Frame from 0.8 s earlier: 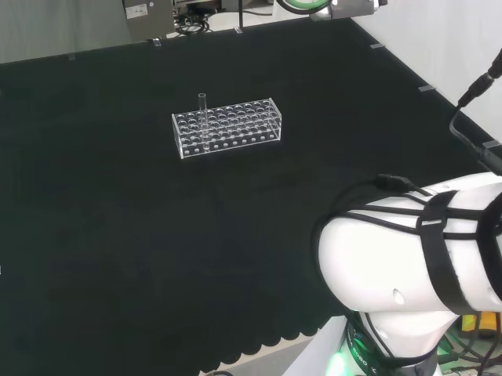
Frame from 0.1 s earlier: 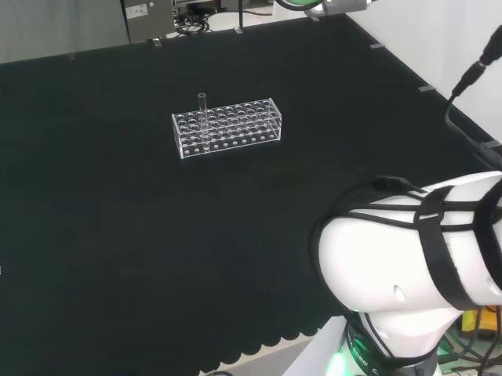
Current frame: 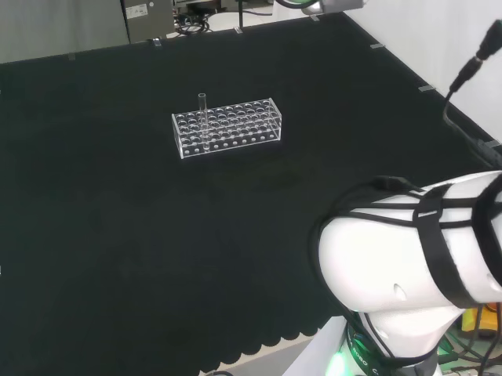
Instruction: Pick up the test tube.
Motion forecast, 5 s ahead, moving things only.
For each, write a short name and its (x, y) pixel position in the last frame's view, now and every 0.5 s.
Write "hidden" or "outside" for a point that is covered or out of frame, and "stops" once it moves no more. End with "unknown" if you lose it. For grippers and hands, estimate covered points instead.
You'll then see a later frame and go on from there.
robot's hand: outside outside (229, 8) (217, 37) (206, 61) (201, 78) (203, 98) (205, 103) (204, 107) (208, 110) (194, 109)

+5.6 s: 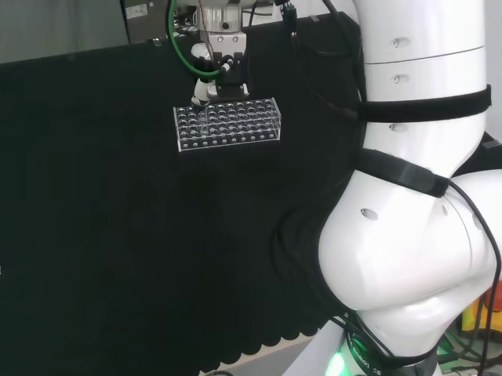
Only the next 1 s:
clear glass test tube: (203, 110) (206, 94) (212, 70)
robot's hand: (196, 100) (200, 87) (209, 62)

